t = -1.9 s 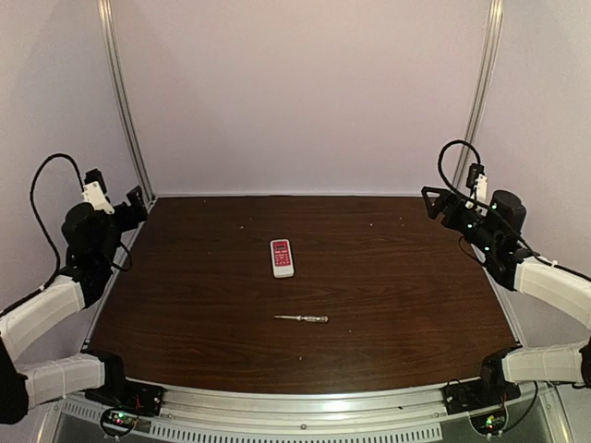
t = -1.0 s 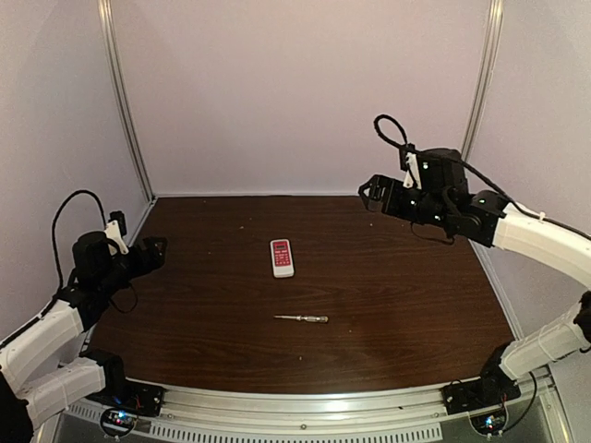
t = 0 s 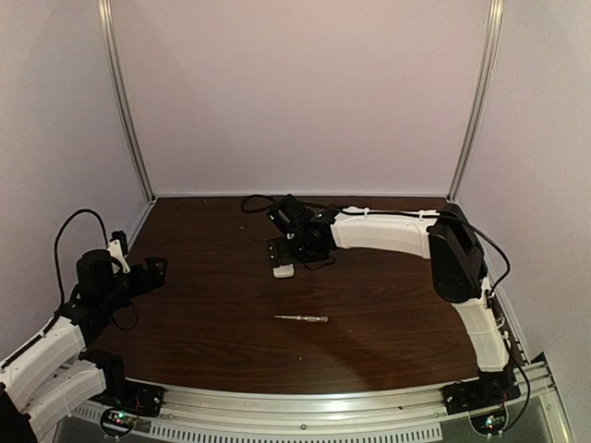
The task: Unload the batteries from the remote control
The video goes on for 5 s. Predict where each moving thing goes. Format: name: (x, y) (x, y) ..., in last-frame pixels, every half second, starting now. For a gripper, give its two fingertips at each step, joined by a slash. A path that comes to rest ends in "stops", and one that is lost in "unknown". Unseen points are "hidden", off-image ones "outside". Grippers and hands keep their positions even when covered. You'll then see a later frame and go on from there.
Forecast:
white and red remote control: (282, 258) (282, 258) hidden hidden hidden hidden hidden (305, 244) (302, 257) (303, 265) (304, 276)
left gripper: (164, 259)/(166, 262) (161, 259)/(163, 261) (162, 260)/(163, 263) (164, 263)/(166, 266) (165, 264)/(166, 267) (166, 263)/(167, 265) (172, 254)/(171, 254) (182, 244)/(176, 240) (230, 246)/(216, 234) (242, 265)/(243, 235) (251, 272)/(262, 251)
right gripper: (272, 266)/(272, 253) (263, 276)/(268, 265) (268, 279)/(272, 268) (268, 280)/(272, 269) (268, 281)/(272, 271) (285, 286)/(286, 277) (296, 268)/(299, 261) (306, 256)/(310, 250) (306, 269)/(311, 263) (311, 276)/(316, 271) (314, 284)/(319, 280)

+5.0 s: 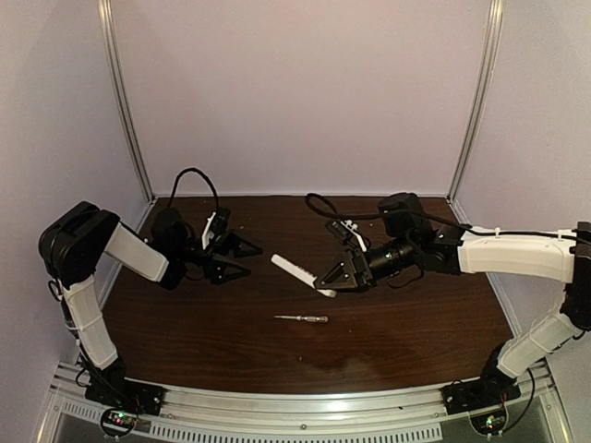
white and red remote control: (304, 276) (293, 279) (287, 279) (280, 272) (276, 268) (276, 266) (280, 259) (281, 244) (283, 235) stops
white battery cover: hidden hidden hidden hidden hidden hidden (304, 268) (306, 251) (307, 241) stops
left gripper: (251, 272)/(262, 251) (257, 264)/(268, 241) (262, 270)/(271, 242) (265, 272)/(274, 248) (269, 272)/(273, 257) (270, 272)/(270, 262) (273, 266)/(273, 256) (274, 253)/(274, 244) (276, 246)/(274, 237) stops
right gripper: (314, 284)/(319, 280) (303, 286)/(307, 282) (297, 285)/(302, 281) (292, 277)/(296, 275) (288, 273)/(293, 273) (288, 265)/(296, 267) (290, 255)/(300, 257) (289, 250)/(296, 246) (286, 248)/(290, 241) (282, 249)/(286, 243) (281, 246)/(285, 242)

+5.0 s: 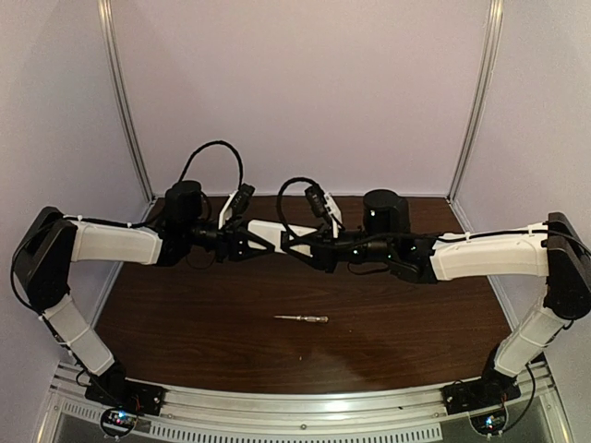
white and red remote control: (282, 239) (282, 246) (296, 241) (303, 247) (310, 252) (310, 252) (302, 253) (300, 251) (298, 249) (298, 252) (298, 258)
white battery cover: (307, 245) (306, 251) (321, 249) (329, 254) (337, 257) (338, 257) (330, 259) (327, 257) (326, 256) (326, 259) (325, 263)
left gripper: (274, 248)/(273, 240) (273, 258)/(273, 243) (266, 229)/(257, 205) (268, 240)/(266, 219) (270, 251)/(276, 234) (274, 254)/(281, 238) (285, 254)/(286, 244) (290, 253)/(289, 246) (293, 251)/(291, 244) (293, 252)/(291, 247) (293, 258)/(291, 252)
right gripper: (281, 246)/(285, 242) (281, 254)/(285, 249) (295, 249)/(300, 244) (303, 255)/(307, 249) (310, 260)/(313, 253) (311, 260)/(314, 254) (303, 262)/(307, 255) (301, 260)/(304, 254) (299, 259)/(303, 252) (298, 261)/(302, 254) (314, 257)/(327, 250)

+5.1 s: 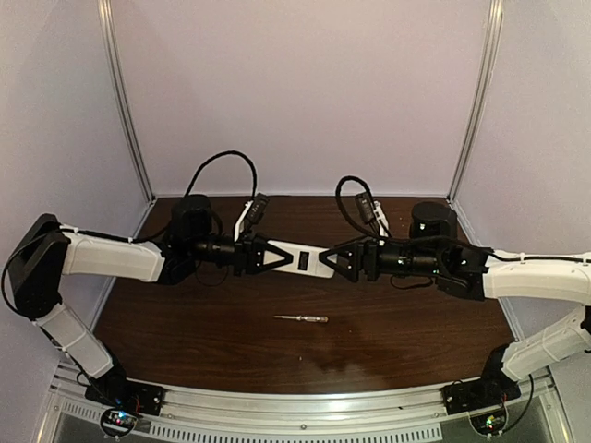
white and red remote control: (298, 259) (298, 267) (298, 275) (297, 278) (296, 278) (298, 281) stops
white battery cover: (325, 264) (324, 271) (322, 278) (321, 280) (320, 280) (323, 283) stops
left gripper: (293, 259)/(291, 253) (294, 267)/(292, 262) (294, 274)/(293, 271) (292, 277)/(290, 274) (291, 276)/(289, 274) (293, 279)/(291, 277) stops
right gripper: (319, 256)/(333, 248) (332, 262)/(343, 258) (345, 268)/(352, 267) (334, 285)/(339, 286) (319, 284)/(325, 288) (313, 282)/(319, 287) (313, 280)/(318, 285) (314, 280)/(318, 283) (315, 280)/(319, 284) (316, 281)/(320, 285) (320, 282)/(324, 286)

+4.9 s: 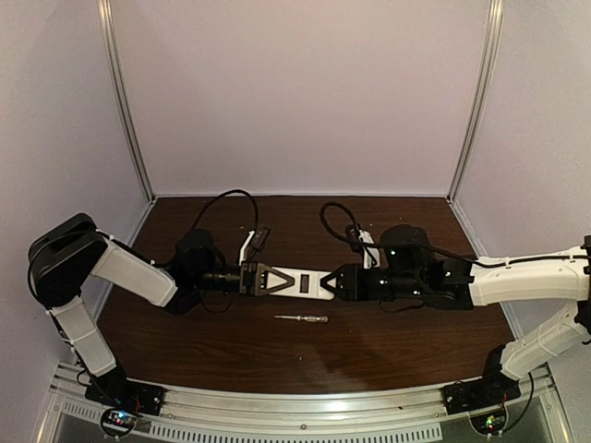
white battery cover: (326, 286) (326, 286) (324, 284) (328, 284) (330, 285) (332, 285) (333, 285) (334, 286) (337, 287) (340, 285) (345, 279)
right gripper: (320, 281)/(324, 286) (317, 284)/(322, 289) (314, 283)/(319, 287) (319, 284)/(323, 287) (322, 285)/(326, 288) (323, 285)/(327, 288) (324, 285)/(328, 288) (325, 285)/(329, 288) (327, 286)/(331, 289) (329, 284)/(333, 286) (333, 277)/(337, 279)

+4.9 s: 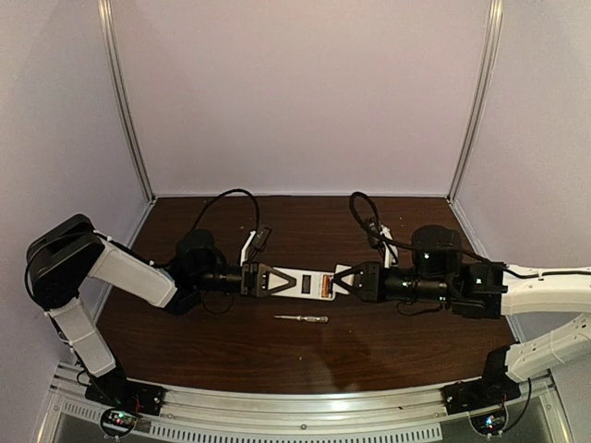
white and red remote control: (301, 283) (302, 284) (299, 285) (289, 291) (275, 295) (263, 299) (260, 304) (259, 312) (262, 314) (261, 318) (260, 323)
white battery cover: (344, 280) (354, 276) (372, 279) hidden hidden (357, 297) (357, 299) hidden hidden hidden hidden
left gripper: (296, 281)/(295, 280) (296, 282)/(294, 281) (294, 284)/(292, 282) (285, 291)/(283, 289) (270, 295)/(269, 293) (258, 299)/(257, 297) (254, 304)/(253, 302) (255, 311)/(254, 309) (256, 314)/(256, 312) (256, 317)/(255, 315) (257, 321)/(256, 320)
right gripper: (332, 278)/(336, 280) (344, 273)/(347, 275) (364, 280)/(367, 282) (363, 292)/(366, 295) (358, 294)/(362, 295) (352, 295)/(356, 296) (333, 290)/(338, 292) (315, 290)/(321, 291) (310, 294)/(316, 294) (308, 301)/(315, 303) (308, 299)/(317, 306)

